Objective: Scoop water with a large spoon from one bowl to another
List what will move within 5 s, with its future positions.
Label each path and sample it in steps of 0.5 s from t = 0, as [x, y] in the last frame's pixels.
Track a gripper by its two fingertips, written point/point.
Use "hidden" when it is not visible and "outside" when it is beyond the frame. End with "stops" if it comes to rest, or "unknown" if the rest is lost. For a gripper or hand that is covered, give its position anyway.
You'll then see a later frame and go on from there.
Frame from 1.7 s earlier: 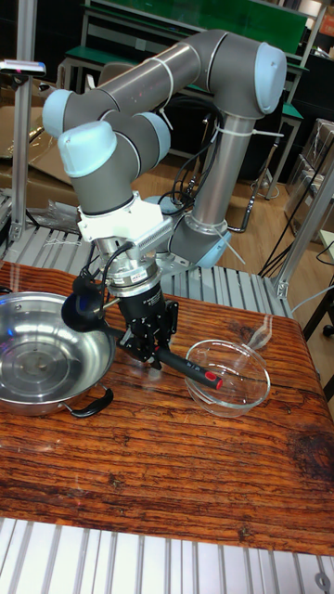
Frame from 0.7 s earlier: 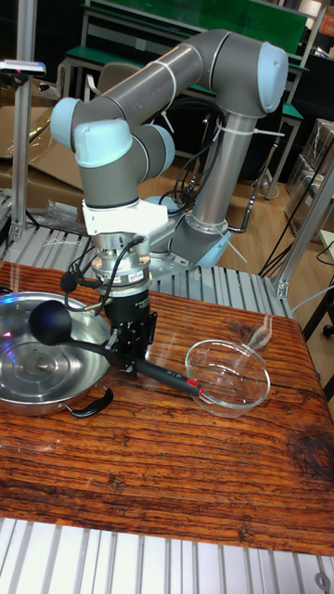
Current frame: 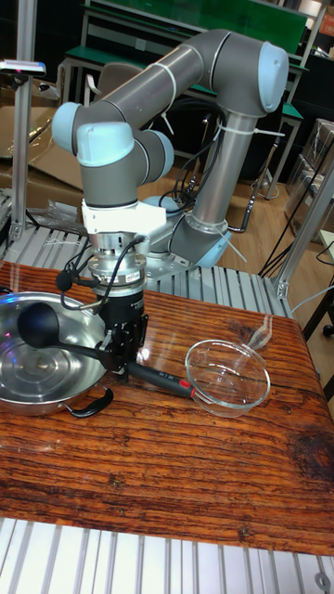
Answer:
black ladle with red accents: [98, 354] [93, 353] [90, 354] [87, 356] [83, 358] [83, 359] [83, 358] [83, 358] [86, 356] [93, 351] [99, 342]
black two-finger gripper: [122, 381]/[128, 370] [116, 381]/[124, 369] [114, 381]/[122, 368] [112, 382]/[121, 367] [112, 382]/[120, 366] [116, 379]/[123, 364] [124, 379]/[131, 364] [135, 382]/[141, 367] [143, 384]/[149, 370] [147, 383]/[152, 370] [152, 374]/[157, 363]

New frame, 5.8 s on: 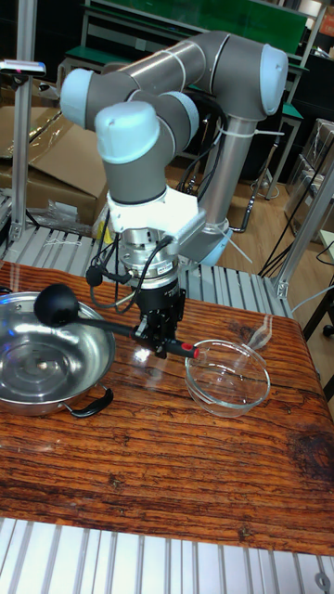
black ladle with red accents: [109, 325] [110, 327] [112, 329] [109, 330] [104, 331] [89, 326] [88, 327] [88, 331] [93, 338] [101, 347] [102, 346]
black two-finger gripper: [161, 358]/[165, 347] [163, 360]/[168, 349] [166, 362]/[171, 351] [163, 365]/[168, 355] [158, 370]/[164, 359] [139, 372]/[146, 361] [135, 375]/[143, 364] [135, 379]/[143, 368] [141, 385]/[149, 374] [149, 394]/[157, 382] [149, 391]/[157, 380]

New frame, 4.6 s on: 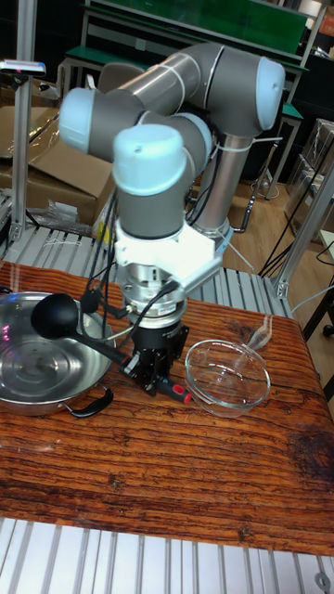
black ladle with red accents: [103, 349] [102, 346] [101, 343] [102, 346] [104, 350] [102, 353] [98, 358] [94, 363] [97, 369] [95, 376] [86, 385]
black two-finger gripper: [150, 395]/[158, 384] [149, 390]/[157, 379] [148, 386]/[156, 375] [149, 387]/[157, 376] [151, 389]/[158, 378] [151, 392]/[158, 381] [150, 396]/[157, 385] [149, 400]/[156, 389] [153, 404]/[159, 392] [152, 409]/[159, 398] [145, 419]/[152, 407]

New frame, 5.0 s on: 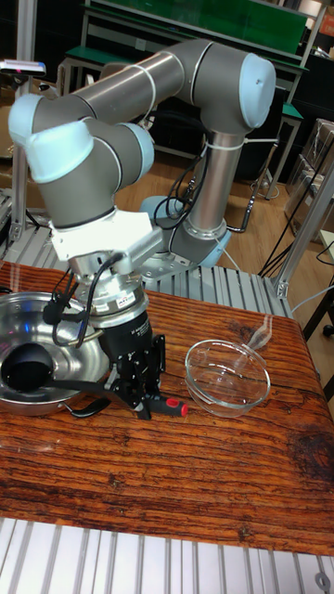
black ladle with red accents: [86, 385] [88, 391] [92, 393] [98, 393] [97, 391] [97, 388] [97, 383] [97, 378] [96, 376] [95, 375] [94, 374]
black two-finger gripper: [145, 419]/[152, 407] [142, 426]/[152, 414] [141, 429]/[154, 417] [140, 427]/[156, 416] [135, 423]/[152, 414] [131, 418]/[149, 410] [128, 412]/[148, 405] [126, 406]/[146, 400] [124, 405]/[144, 399] [122, 405]/[143, 399] [121, 405]/[141, 399]

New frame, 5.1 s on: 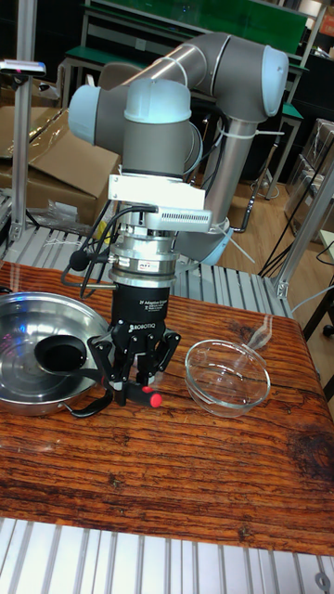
black ladle with red accents: [93, 374] [92, 373] [92, 370] [100, 356] [107, 343] [111, 329] [116, 316] [127, 312] [140, 311] [153, 312] [157, 313]
black two-finger gripper: [121, 405]/[141, 399] [118, 405]/[139, 399] [117, 399]/[138, 393] [123, 371]/[144, 367] [128, 345]/[150, 342] [131, 330]/[153, 327] [136, 316]/[158, 314] [146, 311]/[168, 309] [159, 310]/[180, 309] [172, 312]/[193, 310] [176, 313]/[197, 311]

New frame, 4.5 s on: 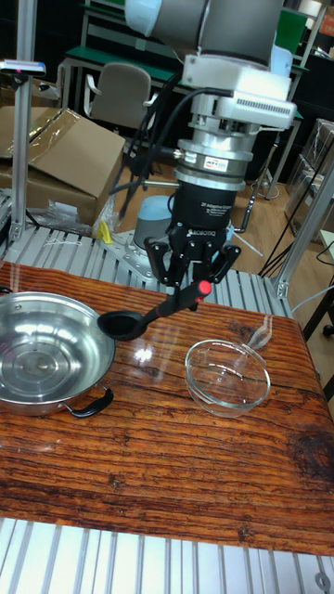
black ladle with red accents: [153, 312] [157, 313] [160, 314] [159, 314] [161, 315] [163, 316] [166, 318] [163, 316] [159, 314] [158, 313] [157, 312]
black two-finger gripper: [172, 312]/[193, 310] [176, 313]/[197, 311] [179, 314]/[200, 312] [177, 314]/[198, 312] [178, 315]/[199, 314] [178, 317]/[201, 315] [179, 319]/[202, 317] [178, 317]/[200, 316] [175, 315]/[196, 314] stops

